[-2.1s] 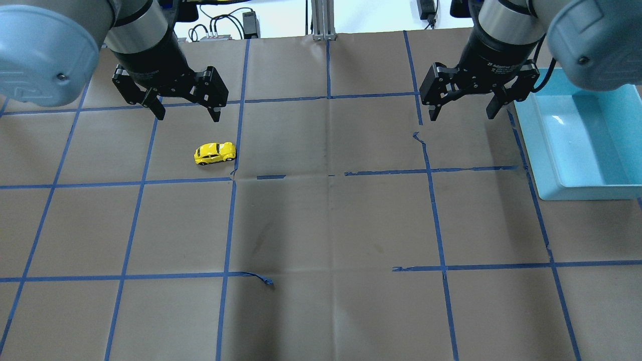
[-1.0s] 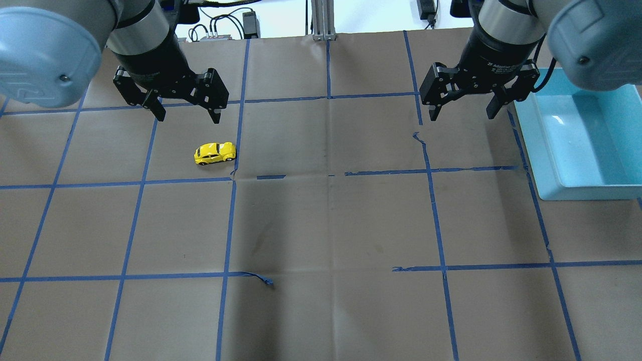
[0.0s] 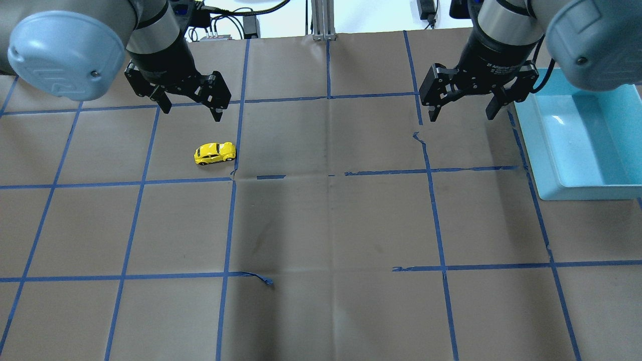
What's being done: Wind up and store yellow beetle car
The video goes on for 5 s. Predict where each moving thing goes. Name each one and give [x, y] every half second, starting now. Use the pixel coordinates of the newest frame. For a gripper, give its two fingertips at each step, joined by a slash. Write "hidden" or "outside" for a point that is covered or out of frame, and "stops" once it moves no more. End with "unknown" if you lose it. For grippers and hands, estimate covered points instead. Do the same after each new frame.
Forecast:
robot's left gripper: [172, 110]/[218, 117] [189, 96]/[226, 114] [197, 95]/[223, 119] [209, 106]/[218, 134] [212, 116]/[213, 145] [212, 126]/[211, 154] [213, 132]/[212, 158] [214, 140]/[213, 157] [214, 139]/[214, 152] stops
robot's right gripper: [434, 117]/[486, 116] [434, 119]/[486, 118] [434, 122]/[486, 121] [434, 123]/[486, 122] [433, 122]/[485, 121] [434, 123]/[485, 121] [434, 129]/[485, 128] stops

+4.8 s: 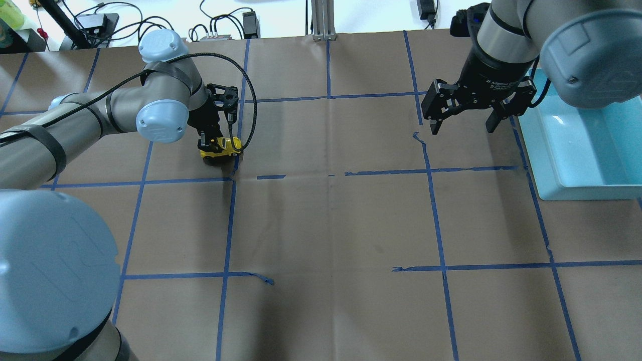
yellow beetle car: [221, 148] [217, 149] [213, 148] [205, 148] [204, 148] [198, 148] [198, 148] [221, 147] [279, 142] [326, 137] [331, 137]
robot's left gripper: [220, 138]/[219, 150] [217, 140]/[216, 152] [212, 139]/[211, 151] [205, 138]/[203, 150] [203, 138]/[201, 150] [197, 139]/[195, 151] [196, 138]/[195, 151] [201, 120]/[199, 149] [203, 104]/[220, 131] [178, 99]/[218, 108] [181, 108]/[226, 107]
robot's right gripper: [436, 130]/[486, 129] [436, 130]/[487, 129] [435, 130]/[486, 129] [434, 130]/[484, 129] [433, 130]/[484, 129] [433, 131]/[484, 130] [433, 131]/[483, 130] [433, 131]/[483, 130] [433, 131]/[483, 130] [434, 124]/[484, 121] [438, 129]/[484, 114]

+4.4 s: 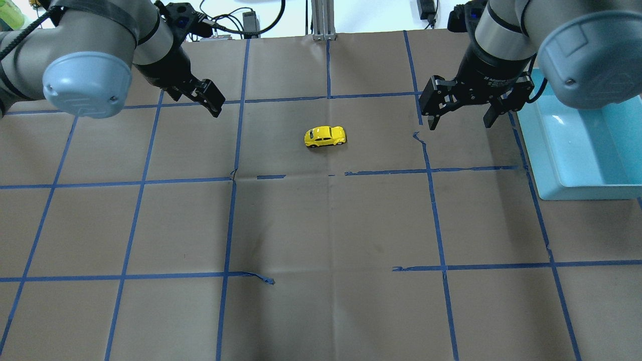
yellow beetle car: [325, 137] [330, 137] [335, 136] [339, 135] [339, 135] [339, 135] [339, 135] [339, 135] [339, 135] [345, 132] [376, 118]
robot's left gripper: [181, 98]/[218, 113] [180, 107]/[225, 107] [182, 109]/[227, 108] [178, 110]/[224, 109] [167, 126]/[215, 125] [162, 126]/[210, 123] stops
robot's right gripper: [433, 126]/[484, 124] [437, 127]/[485, 116] [449, 125]/[481, 94] [434, 141]/[451, 104] [398, 139]/[408, 101] [354, 129]/[357, 95] [335, 141]/[337, 109] [334, 147]/[335, 118] [333, 149]/[334, 119] [335, 148]/[336, 126] [344, 135]/[345, 121]

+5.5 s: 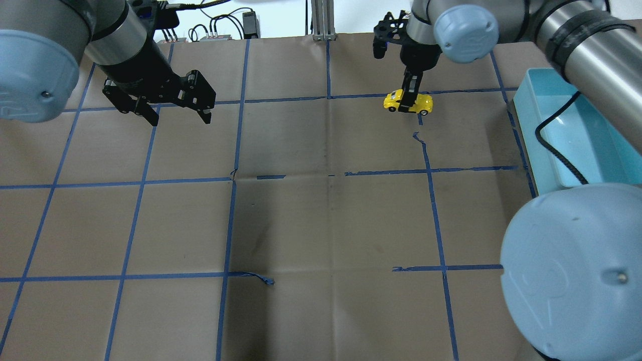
yellow beetle car: [408, 102] [448, 88] [490, 79] [537, 85] [573, 93] [587, 105] [588, 118] [580, 133] [572, 148] [572, 151] [572, 153]
robot's right gripper: [403, 110]/[406, 96] [459, 91]/[463, 77] [474, 81]/[484, 69] [511, 81]/[531, 75] [563, 92]/[585, 93] [574, 101]/[595, 102] [580, 114]/[600, 114] [576, 129]/[595, 129] [570, 132]/[595, 132] [573, 112]/[613, 114] [552, 81]/[598, 82]

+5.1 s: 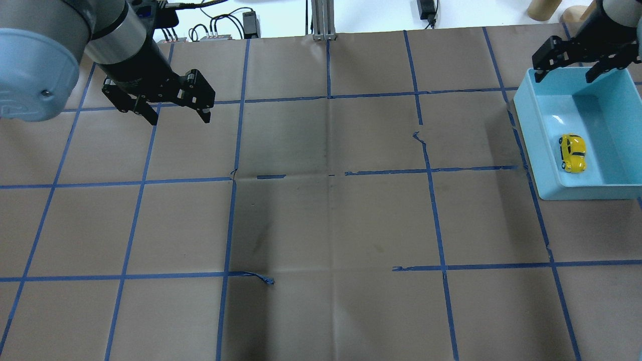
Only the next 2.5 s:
robot's right gripper: [540, 78]/[587, 79] [495, 86]/[545, 85] [463, 104]/[515, 104] [447, 113]/[499, 112] stops

